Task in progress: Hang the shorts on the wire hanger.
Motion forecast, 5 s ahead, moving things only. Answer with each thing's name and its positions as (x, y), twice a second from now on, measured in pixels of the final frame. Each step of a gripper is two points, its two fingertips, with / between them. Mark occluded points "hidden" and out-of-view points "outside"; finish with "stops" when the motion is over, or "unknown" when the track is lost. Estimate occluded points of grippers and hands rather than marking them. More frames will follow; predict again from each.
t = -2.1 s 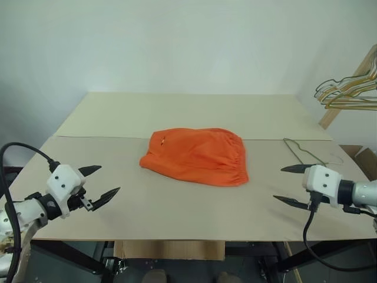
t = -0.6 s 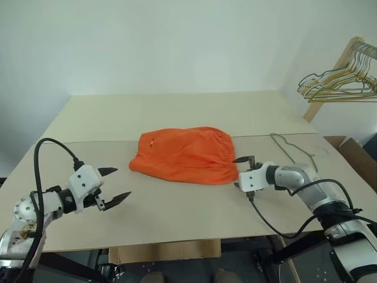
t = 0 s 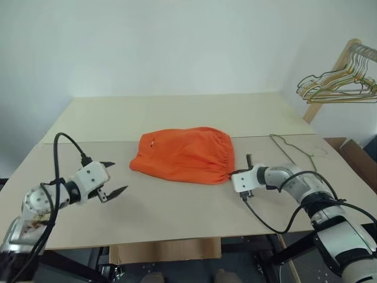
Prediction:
orange shorts: (185, 155) (183, 155) (182, 155) (180, 157) (182, 118) (184, 104) (183, 154) (178, 171) (181, 178) stops
green wire hanger: (299, 155) (298, 155) (297, 155) (297, 154) (300, 155) hidden (285, 150) (290, 152) stops
left gripper: (115, 163)/(128, 186) (124, 155)/(134, 172) (138, 156)/(143, 168) (135, 164)/(136, 170) (131, 98)/(132, 102) (135, 85)/(136, 88) (134, 185)/(134, 187) (134, 220)/(134, 224) (132, 214)/(132, 229) (131, 180)/(133, 214) (160, 163)/(166, 198)
right gripper: (229, 173)/(230, 177) (227, 174)/(228, 177) (226, 173)/(227, 177) (229, 170)/(229, 174) (242, 97)/(242, 101) (242, 81)/(241, 84) (229, 171)/(229, 175) (235, 182)/(236, 186) (253, 180)/(252, 191) (292, 139)/(280, 158) (294, 149)/(281, 164)

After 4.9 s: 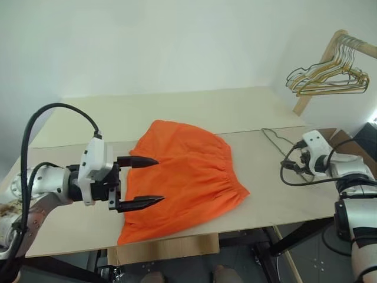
green wire hanger: (292, 152) (292, 152) (292, 152) (292, 151) (292, 150) (258, 133) (222, 116) (186, 99) (190, 104) (164, 80) (159, 65)
left gripper: (159, 163)/(165, 198) (163, 165)/(169, 199) (162, 167)/(168, 201) (162, 163)/(169, 196) (163, 155)/(172, 187) (166, 127)/(175, 149) (171, 107)/(175, 121) (177, 87)/(176, 93) (171, 93)/(171, 97) (145, 71)/(145, 75) (118, 54)/(119, 58)
right gripper: (294, 147)/(280, 163) (296, 153)/(282, 168) (290, 164)/(281, 173) (288, 170)/(285, 173) (292, 169)/(290, 172) (265, 161)/(263, 164) (237, 154)/(235, 157) (209, 148)/(207, 151) (212, 146)/(207, 150) (232, 142)/(221, 163) (214, 143)/(219, 150)

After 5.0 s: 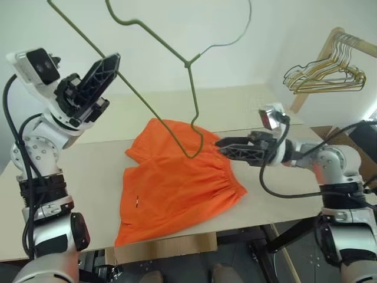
orange shorts: (177, 180) (178, 180) (178, 180) (178, 180) (181, 179) (170, 182) (168, 183) (169, 181) (157, 181) (153, 182) (149, 184)
green wire hanger: (159, 65) (162, 72) (163, 76) (184, 100) (240, 154) (283, 185) (260, 183) (254, 177) (241, 178) (230, 173) (226, 172)
left gripper: (118, 54)/(119, 58) (124, 65)/(125, 69) (127, 70)/(128, 74) (137, 96)/(139, 106) (156, 154)/(162, 174) (165, 165)/(169, 187) (163, 169)/(167, 190) (160, 170)/(166, 193) (162, 175)/(167, 198) (161, 179)/(166, 203) (161, 183)/(167, 206)
right gripper: (214, 143)/(219, 150) (193, 147)/(194, 156) (189, 153)/(188, 158) (208, 166)/(207, 168) (255, 196)/(255, 199) (295, 226)/(295, 229) (274, 222)/(274, 225) (269, 216)/(268, 219) (257, 212)/(256, 215) (247, 205)/(247, 208) (244, 204)/(244, 207)

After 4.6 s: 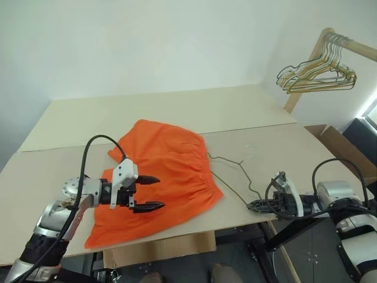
orange shorts: (152, 182) (148, 185) (144, 188) (138, 190) (132, 191) (134, 189) (141, 185) (148, 180) (156, 173) (150, 176) (144, 178)
green wire hanger: (230, 173) (225, 172) (221, 172) (215, 173) (211, 172) (207, 170) (206, 163) (206, 156) (208, 145) (198, 141) (192, 142)
left gripper: (160, 181)/(166, 205) (162, 183)/(167, 207) (163, 185)/(168, 209) (164, 187)/(169, 211) (165, 188)/(171, 211) (166, 189)/(172, 212) (167, 189)/(174, 213) (169, 189)/(175, 213) (171, 168)/(178, 193) (176, 102)/(181, 130) (170, 115)/(166, 138)
right gripper: (247, 205)/(247, 208) (243, 204)/(243, 207) (239, 204)/(239, 207) (233, 203)/(233, 206) (228, 201)/(228, 204) (227, 199)/(227, 202) (225, 192)/(225, 195) (223, 185)/(223, 188) (219, 175)/(219, 178) (221, 174)/(221, 176) (221, 171)/(221, 173)

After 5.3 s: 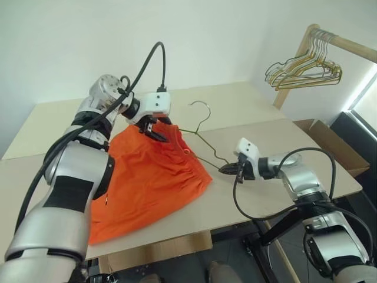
orange shorts: (143, 179) (139, 182) (138, 182) (141, 179) (146, 173) (148, 172) (148, 171) (153, 170) (171, 167) (177, 169) (178, 173)
green wire hanger: (189, 140) (188, 140) (188, 139) (189, 127) (191, 110) (191, 106) (191, 106) (191, 106) (179, 111) (171, 121) (164, 133)
left gripper: (173, 124)/(169, 141) (169, 126)/(168, 139) (166, 131)/(167, 137) (166, 121)/(167, 125) (162, 109)/(163, 113) (161, 106)/(162, 111) (161, 106)/(162, 109) (160, 106)/(162, 110) (151, 112)/(152, 116) (143, 121)/(144, 125) (136, 131)/(137, 134)
right gripper: (219, 169)/(219, 171) (218, 169)/(218, 171) (220, 163)/(219, 166) (223, 148)/(216, 160) (252, 151)/(238, 160) (226, 164)/(212, 170) (197, 173)/(191, 176) (203, 172)/(201, 175) (230, 160)/(229, 163) (235, 157)/(234, 160) (233, 156)/(233, 159)

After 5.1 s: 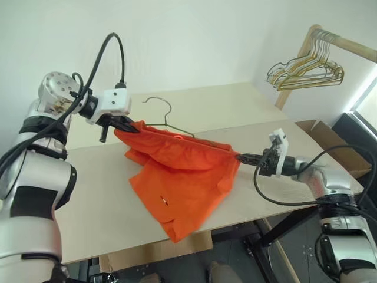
orange shorts: (180, 172) (183, 174) (186, 169) (188, 169) (192, 171) (195, 173) (196, 175) (198, 168) (202, 160) stops
green wire hanger: (166, 131) (171, 133) (175, 136) (179, 135) (182, 138) (185, 138) (189, 139) (197, 128) (208, 114) (212, 110) (211, 113)
left gripper: (138, 129)/(140, 133) (144, 134)/(145, 138) (150, 140)/(151, 143) (155, 139)/(156, 142) (157, 141)/(159, 145) (160, 140)/(161, 145) (163, 139)/(165, 144) (157, 122)/(161, 136) (151, 106)/(156, 126) (151, 108)/(155, 126) (152, 117)/(153, 123)
right gripper: (236, 155)/(236, 158) (232, 143)/(232, 146) (223, 128)/(223, 131) (223, 127)/(222, 131) (222, 128)/(221, 140) (224, 136)/(223, 148) (226, 140)/(224, 150) (233, 135)/(231, 143) (242, 127)/(239, 135) (247, 125)/(244, 133) (245, 128)/(242, 136)

